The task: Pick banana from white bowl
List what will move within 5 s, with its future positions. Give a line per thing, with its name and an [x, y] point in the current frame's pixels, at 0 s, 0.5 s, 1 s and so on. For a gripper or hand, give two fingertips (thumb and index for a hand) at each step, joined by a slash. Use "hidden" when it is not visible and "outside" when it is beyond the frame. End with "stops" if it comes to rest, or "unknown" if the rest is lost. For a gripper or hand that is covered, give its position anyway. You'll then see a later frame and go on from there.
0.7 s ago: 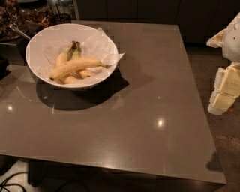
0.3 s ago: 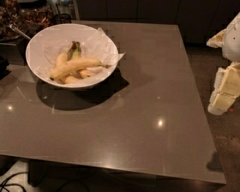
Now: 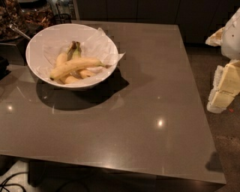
robot gripper: [213, 110]/[207, 42] [204, 102]/[193, 38] [198, 97]/[184, 34] [185, 90]/[172, 27] [158, 78]/[147, 20] [138, 70]/[129, 16] [125, 67]/[114, 13] [115, 67]/[105, 18] [105, 66]/[96, 22] [97, 67]/[89, 26] [93, 67]/[85, 31]
human hand: outside outside outside outside outside outside outside outside outside [115, 14]/[120, 17] [117, 19]/[121, 21]

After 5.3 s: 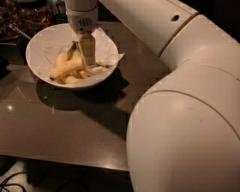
yellow banana: [76, 66] [76, 66] [76, 66] [76, 66] [76, 66] [76, 66] [76, 66] [76, 66] [79, 66] [80, 68] [81, 71]
robot gripper: [91, 68]/[83, 34] [87, 68]/[80, 37] [84, 69]/[76, 40] [83, 72]/[76, 45] [83, 76]/[75, 50] [83, 74]/[76, 53] [81, 70]/[78, 58] [81, 69]/[78, 58] [84, 69]/[81, 58] [86, 70]/[83, 59] [88, 73]/[85, 61]

